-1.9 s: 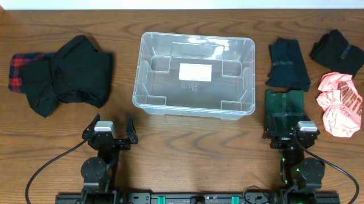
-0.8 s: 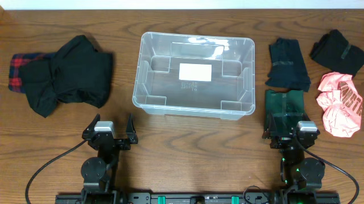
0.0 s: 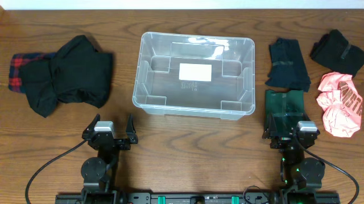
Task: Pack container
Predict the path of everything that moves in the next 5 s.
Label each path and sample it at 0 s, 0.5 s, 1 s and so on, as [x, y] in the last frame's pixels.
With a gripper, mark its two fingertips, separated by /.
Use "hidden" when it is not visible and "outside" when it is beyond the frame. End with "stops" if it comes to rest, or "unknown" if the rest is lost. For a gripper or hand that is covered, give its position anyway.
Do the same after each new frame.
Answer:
large black garment: [68, 75] [68, 75] [68, 75] [68, 75] [68, 75] [68, 75] [70, 74] [72, 69] [90, 59] [154, 61] [174, 55]
robot's left gripper: [100, 114]/[130, 114] [89, 100]/[121, 98] [109, 49]/[137, 48] [71, 83]/[83, 60] [68, 104]/[75, 80] [66, 101]/[72, 77] [65, 85]/[66, 81] [66, 75]/[67, 71] [81, 65]/[82, 61] [146, 65]/[149, 61] [171, 63]/[173, 60]

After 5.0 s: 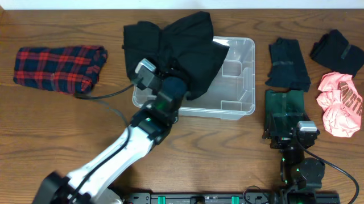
large black garment: [174, 55] [184, 62] [187, 70] [190, 78] stops
red plaid garment: [60, 69] [60, 69] [60, 69] [60, 69] [60, 69] [60, 69] [60, 69] [60, 69] [60, 69] [59, 65] [67, 61]
robot's left gripper: [171, 63]/[173, 60] [180, 68]/[183, 65] [187, 74]/[190, 70] [183, 70]/[200, 55] [157, 57]/[187, 51] [75, 70]/[103, 54] [52, 92]/[64, 68] [69, 97]/[78, 74] [73, 97]/[79, 74] [71, 81]/[73, 71] [76, 71]/[76, 70]

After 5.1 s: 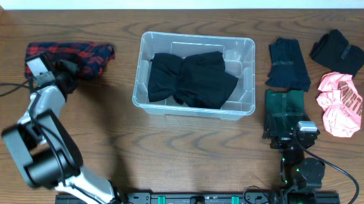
red plaid garment: [69, 60] [81, 44] [123, 41] [155, 47] [166, 54] [177, 60] [180, 63] [180, 63] [181, 65] [183, 66] [184, 68]
robot's left gripper: [74, 67]/[74, 66] [61, 45]/[61, 44] [132, 42]/[133, 41] [181, 54]/[182, 53] [194, 57]/[196, 56] [199, 51]/[221, 36] [193, 67]/[222, 74] [179, 67]/[205, 80] [188, 74]/[212, 89] [205, 76]/[205, 77] [215, 66]/[216, 66]

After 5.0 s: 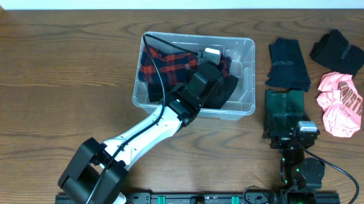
robot's left gripper: [215, 66]/[216, 66] [207, 64]/[235, 68] [176, 60]/[207, 63] [76, 74]/[109, 62] [59, 88]/[84, 70] [54, 102]/[76, 82] stops
robot's right gripper: [272, 112]/[303, 114] [272, 112]/[303, 114] [272, 112]/[303, 114] [272, 112]/[303, 114] [272, 112]/[304, 114] [277, 110]/[308, 115] [289, 74]/[323, 81] [300, 46]/[330, 56] [319, 67]/[342, 80] [306, 70]/[324, 79] [294, 71]/[312, 78]

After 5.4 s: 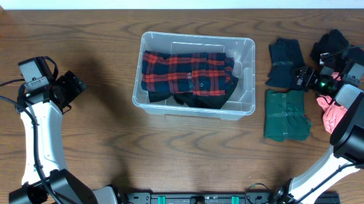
folded navy garment: [287, 65] [286, 65] [316, 48] [270, 26] [196, 40] [159, 62] [159, 66] [160, 70] [162, 74] stops
robot's right gripper: [292, 71]/[307, 76] [297, 75]/[297, 75] [326, 39]/[326, 39] [272, 25]/[272, 24] [183, 39]/[183, 39] [161, 56]/[162, 56] [156, 65]/[175, 62] [175, 59]/[177, 58] [168, 78]/[168, 78] [184, 47]/[203, 39] [305, 28]/[330, 36]

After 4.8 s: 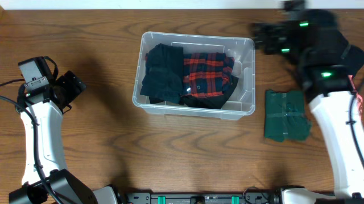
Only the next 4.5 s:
folded green garment: [286, 116] [286, 116] [286, 116] [286, 116] [286, 116] [286, 116] [285, 116] [282, 107] [276, 52] [212, 40]
robot's right gripper: [259, 25]/[286, 26] [342, 40]/[363, 54] [344, 52]/outside [324, 51]/[349, 63] [306, 54]/[331, 65] [287, 86]/[310, 98] [278, 101]/[294, 105] [288, 93]/[289, 93] [280, 30]/[281, 30] [218, 19]/[219, 20]

